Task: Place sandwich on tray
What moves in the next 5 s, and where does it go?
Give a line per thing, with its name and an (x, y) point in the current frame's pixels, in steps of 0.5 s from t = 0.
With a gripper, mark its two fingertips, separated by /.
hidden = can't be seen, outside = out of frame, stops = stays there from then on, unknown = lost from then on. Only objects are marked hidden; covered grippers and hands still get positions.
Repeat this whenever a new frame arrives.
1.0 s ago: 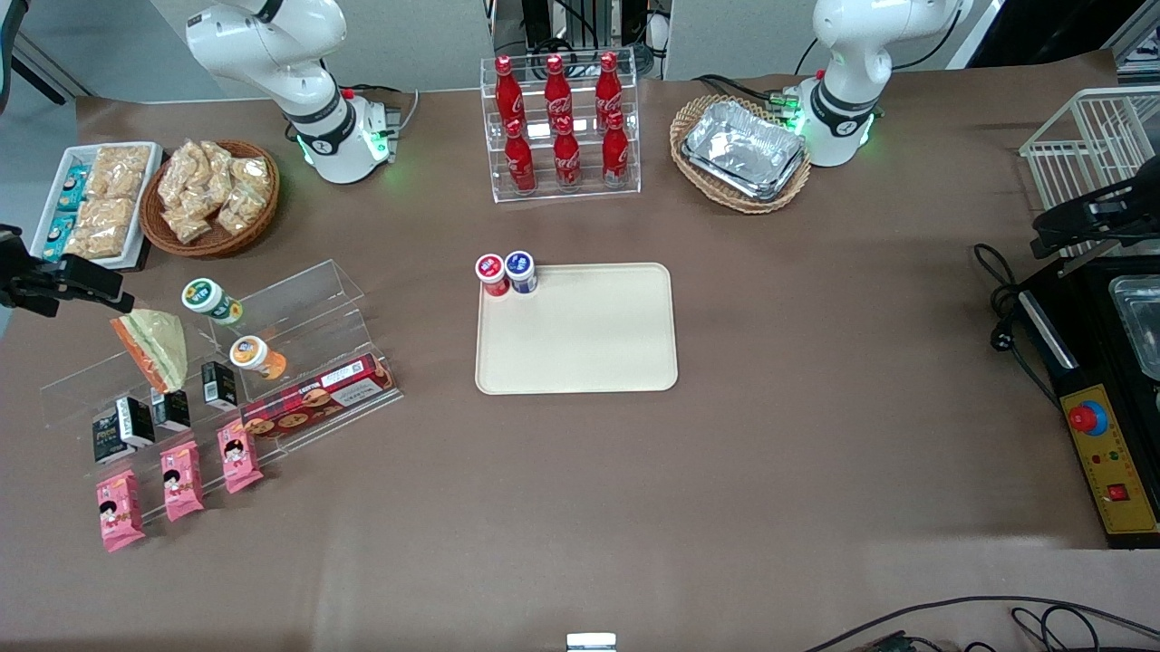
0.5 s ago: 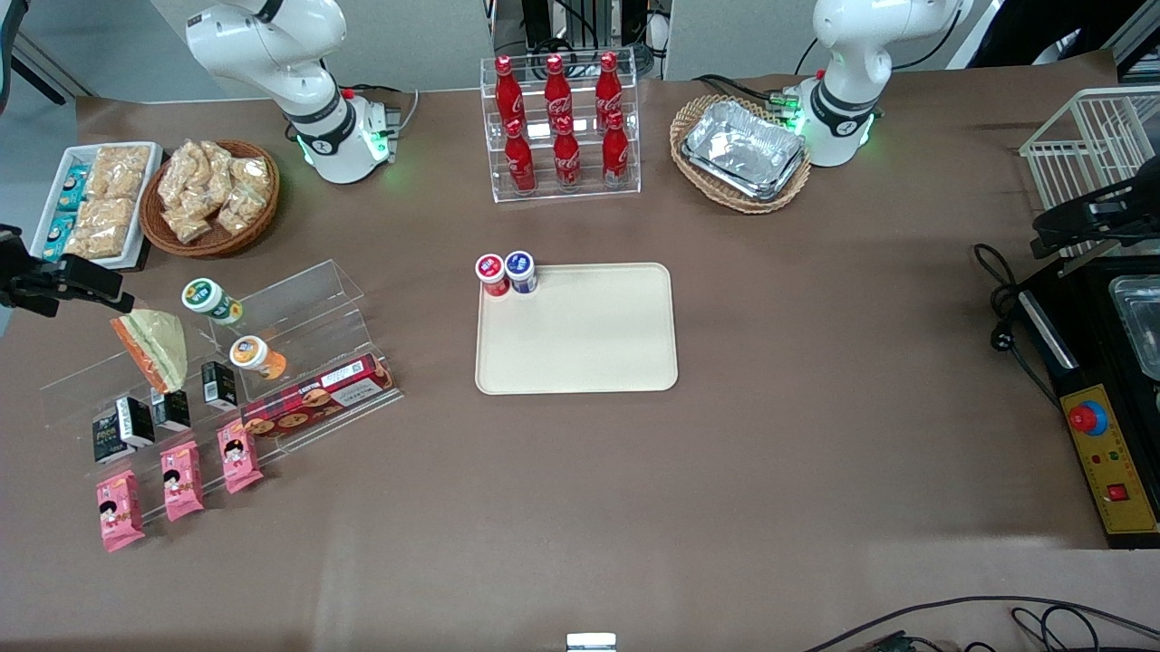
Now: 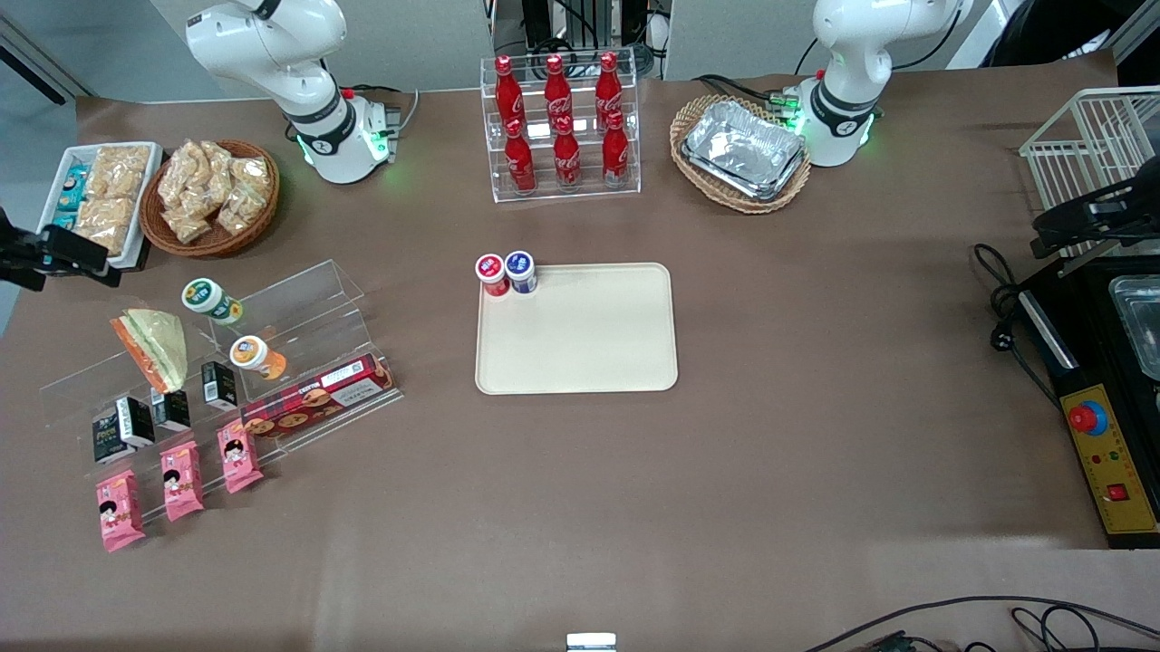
wrapped triangular sandwich: (152, 346) (152, 346) (152, 346) (152, 346) (152, 346) (152, 346) (152, 346) (153, 348) (149, 351) (104, 337) (141, 323)
gripper: (49, 283)/(117, 279) (60, 260)/(126, 255) (62, 275)/(125, 261) (72, 298)/(130, 281) (97, 321)/(152, 302) (98, 333)/(153, 315) (113, 338)/(165, 320) (139, 338)/(172, 326) (135, 340)/(157, 331) (77, 323)/(101, 311) (103, 307)/(125, 292)

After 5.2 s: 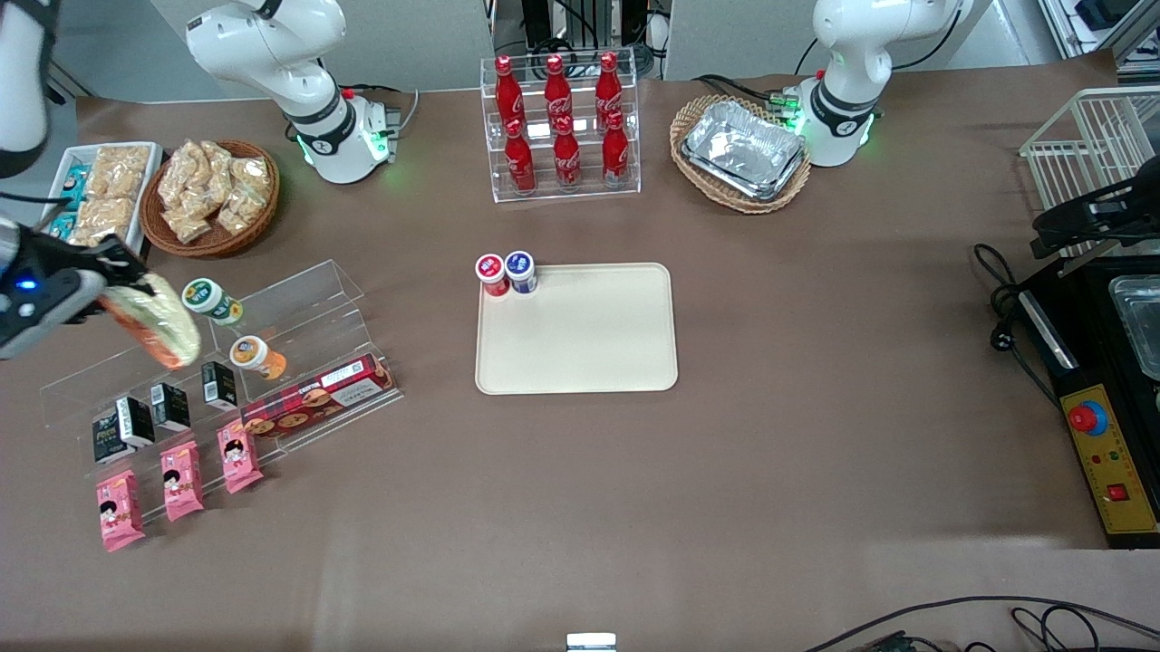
wrapped triangular sandwich: (154, 319) (292, 306) (413, 320) (530, 338) (578, 353) (582, 359) stops
gripper: (134, 308)/(155, 291) (266, 296)/(284, 276) (379, 321)/(392, 299) (500, 335)/(509, 315) (553, 349)/(559, 331) (565, 361)/(569, 342) (567, 362)/(572, 339) (564, 373)/(573, 336) (526, 396)/(545, 350) (441, 394)/(477, 346) (283, 365)/(338, 321)

